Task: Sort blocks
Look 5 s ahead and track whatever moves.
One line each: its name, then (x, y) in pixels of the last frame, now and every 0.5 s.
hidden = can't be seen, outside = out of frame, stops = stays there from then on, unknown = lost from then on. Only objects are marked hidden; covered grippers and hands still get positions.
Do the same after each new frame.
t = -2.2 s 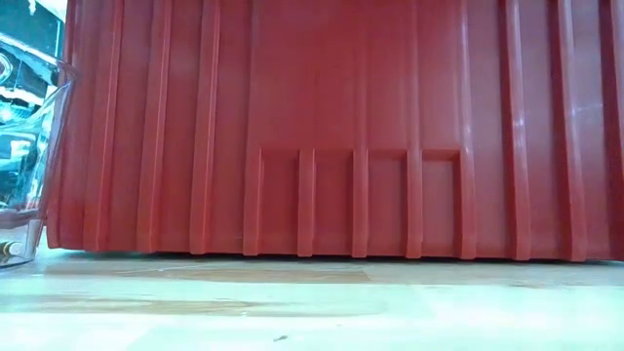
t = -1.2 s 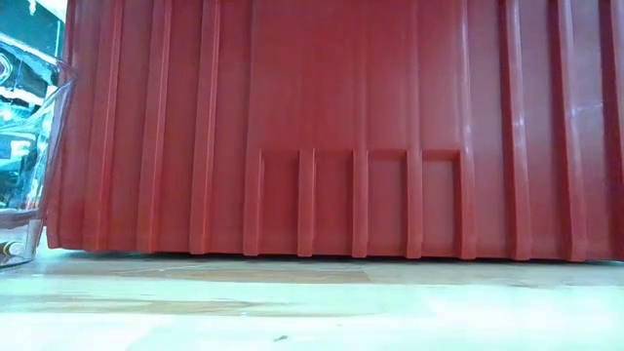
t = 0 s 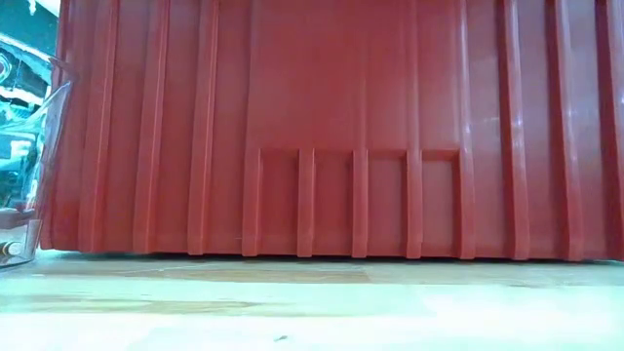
clear plastic container: (25, 146) (25, 146) (23, 141) (20, 134) (24, 136) (27, 139) (30, 141) stops

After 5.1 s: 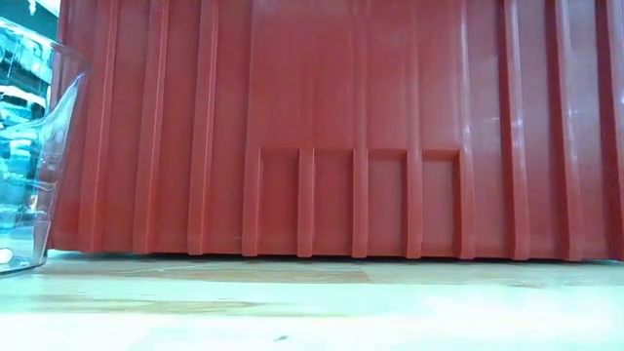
red ribbed bin: (342, 127) (342, 127) (342, 127) (342, 127) (342, 127) (344, 127) (349, 126) (361, 122) (378, 127) stops
yellow toy block: hidden hidden hidden hidden (19, 232) (20, 233) (21, 234) (14, 232) (6, 232) stops

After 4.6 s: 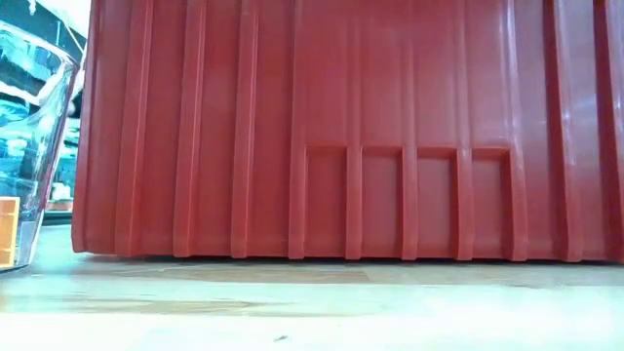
clear plastic container: (27, 141) (27, 141) (27, 141) (27, 141) (27, 141) (27, 141) (27, 136) (26, 129) (25, 123) (27, 124) (33, 127)

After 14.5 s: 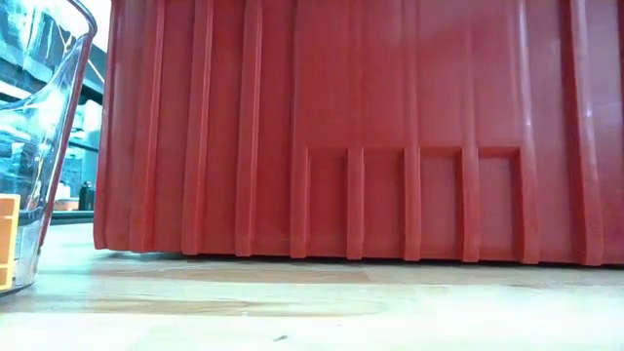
red ribbed bin: (386, 127) (381, 127) (376, 127) (373, 127) (373, 127) (373, 127) (373, 127) (371, 128) (358, 132) (324, 136) (317, 137)

